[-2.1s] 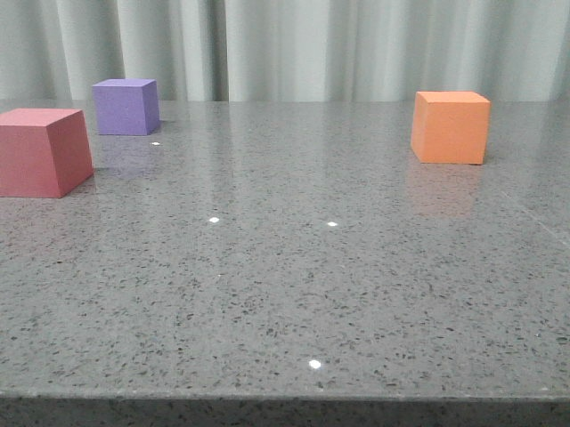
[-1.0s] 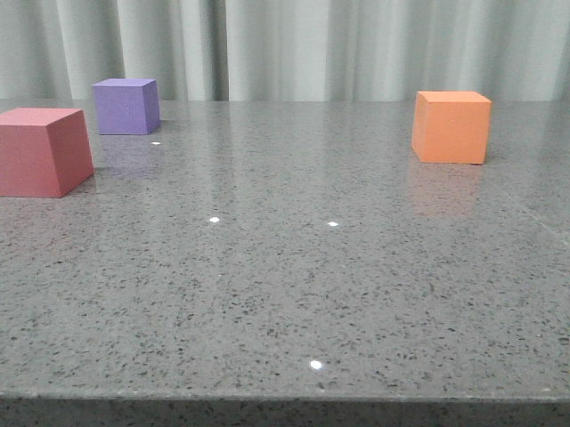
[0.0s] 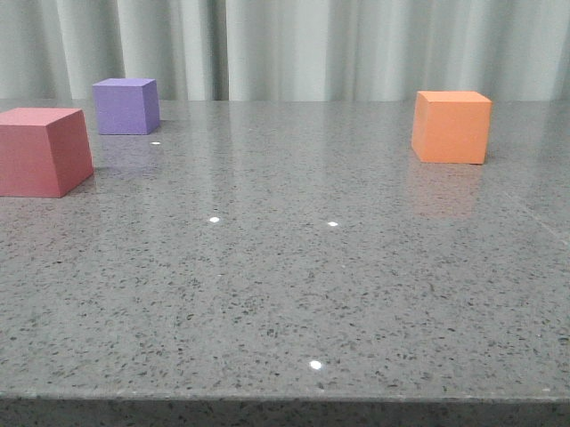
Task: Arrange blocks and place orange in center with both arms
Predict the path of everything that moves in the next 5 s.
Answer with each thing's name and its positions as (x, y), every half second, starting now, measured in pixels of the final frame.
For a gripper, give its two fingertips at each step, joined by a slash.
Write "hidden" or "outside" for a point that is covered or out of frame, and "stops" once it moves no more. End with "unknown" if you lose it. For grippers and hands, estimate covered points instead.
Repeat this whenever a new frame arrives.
orange block: (452, 127) (452, 127) (452, 127) (452, 127) (423, 107) (271, 92) (235, 123) stops
robot's right gripper: outside (516, 11)/outside (444, 53)/(502, 61) (431, 105)/(486, 111) (398, 91)/(444, 97) (251, 76)/(297, 83) (216, 108)/(263, 114) (209, 96)/(268, 103) outside outside outside

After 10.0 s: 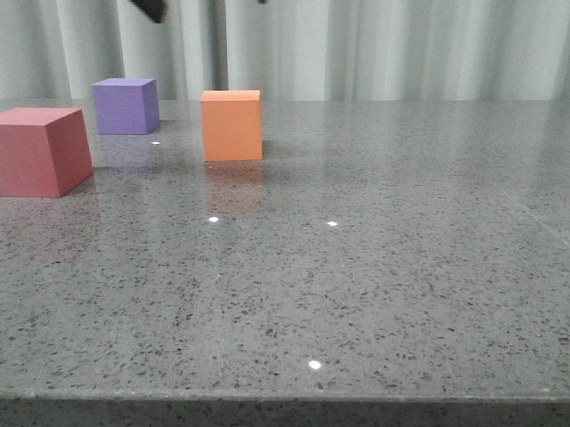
orange block: (232, 125) (232, 125) (232, 125) (233, 125) (232, 118) (174, 42) (85, 21) (62, 63) (82, 111) (88, 122) (88, 122)
robot's left gripper: outside (208, 44)/(275, 39) (202, 69)/(265, 68) (208, 101)/(268, 101) (217, 108)/(257, 108) outside (45, 8)/(92, 9) (28, 34)/(71, 33) (60, 96)/(99, 94) (62, 107)/(105, 106) (37, 60)/(104, 57)

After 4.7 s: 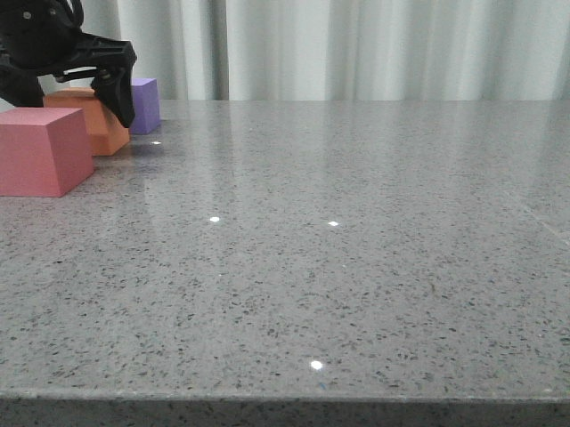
robot's left gripper: (55, 112)/(115, 109) outside outside outside outside outside outside outside stops

